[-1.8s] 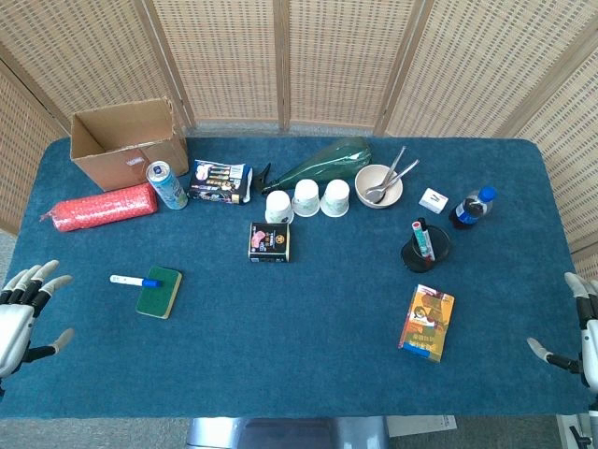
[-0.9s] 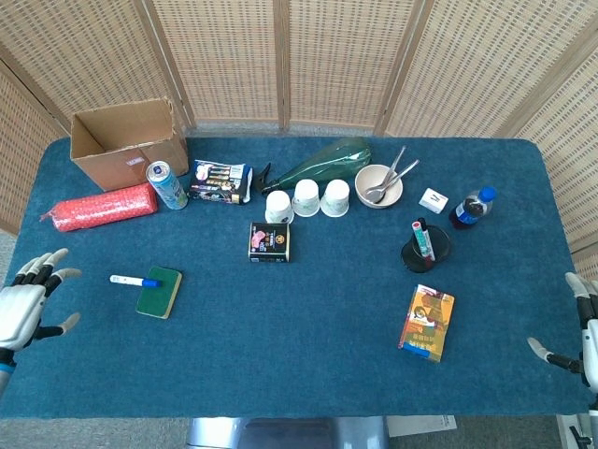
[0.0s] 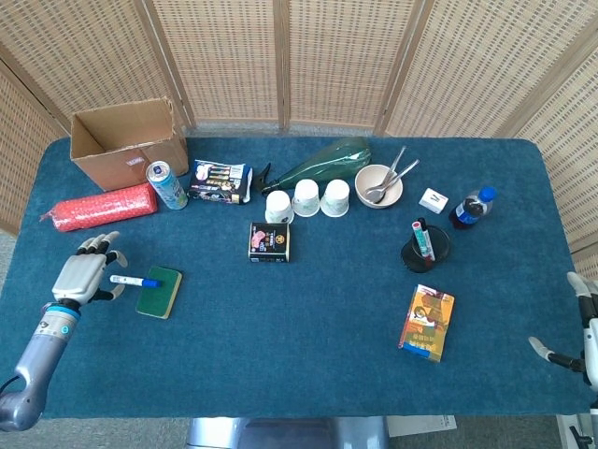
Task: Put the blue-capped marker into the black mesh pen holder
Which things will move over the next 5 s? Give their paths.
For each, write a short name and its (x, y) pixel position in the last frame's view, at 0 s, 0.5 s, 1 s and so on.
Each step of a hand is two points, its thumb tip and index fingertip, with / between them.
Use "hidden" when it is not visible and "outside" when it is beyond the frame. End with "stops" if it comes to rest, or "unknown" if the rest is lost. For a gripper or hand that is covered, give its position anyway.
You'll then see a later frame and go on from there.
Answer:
blue-capped white marker: (136, 282) (136, 282) (136, 282) (136, 282) (133, 280) (126, 280) (110, 291) (101, 303) (99, 300) stops
left robot hand: (123, 284)/(125, 265) (130, 289)/(131, 273) (133, 287)/(134, 273) (134, 285)/(135, 276) (132, 284)/(132, 275) (127, 284)/(125, 276) (112, 296)/(111, 287) (103, 308)/(102, 298) (102, 304)/(101, 295) (101, 300)/(100, 291) (100, 299)/(99, 290)
right robot hand: (530, 338)/(568, 273) (528, 338)/(567, 272) (529, 336)/(567, 271) (528, 336)/(566, 271) (527, 336)/(565, 272) (524, 338)/(560, 273) (516, 339)/(548, 276) (508, 329)/(540, 268) (485, 294)/(514, 235) (456, 278)/(477, 223) (442, 271)/(462, 218)

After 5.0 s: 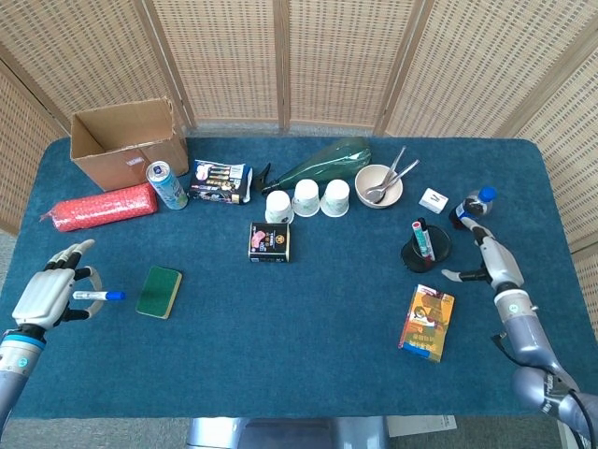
black mesh pen holder: (426, 249) (426, 249) (424, 249) (417, 252) (352, 285) (305, 309) (264, 328) (256, 330) (252, 336) stops
right robot hand: (442, 271)/(462, 218) (426, 267)/(446, 215) (423, 266)/(442, 223) (416, 268)/(433, 232) (357, 308)/(360, 261) (312, 330)/(307, 282) (273, 351)/(265, 301) (264, 351)/(258, 303) (262, 356)/(254, 310) (271, 353)/(260, 287) (349, 304)/(351, 237)

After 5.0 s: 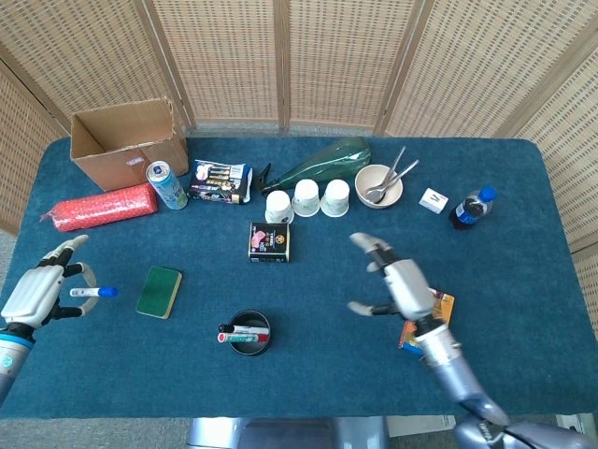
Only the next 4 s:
blue-capped white marker: (93, 292) (107, 292) (138, 286) (198, 290) (247, 304) (265, 326) (258, 336) (259, 329) (260, 327)
left robot hand: (96, 297)/(94, 286) (110, 297)/(107, 286) (141, 291)/(139, 281) (200, 295)/(199, 283) (249, 309)/(249, 297) (268, 331)/(269, 320) (269, 341)/(269, 329) (262, 339)/(275, 311) (244, 320)/(259, 283)
right robot hand: (349, 304)/(351, 237) (453, 292)/(476, 231) (494, 318)/(527, 260) stops

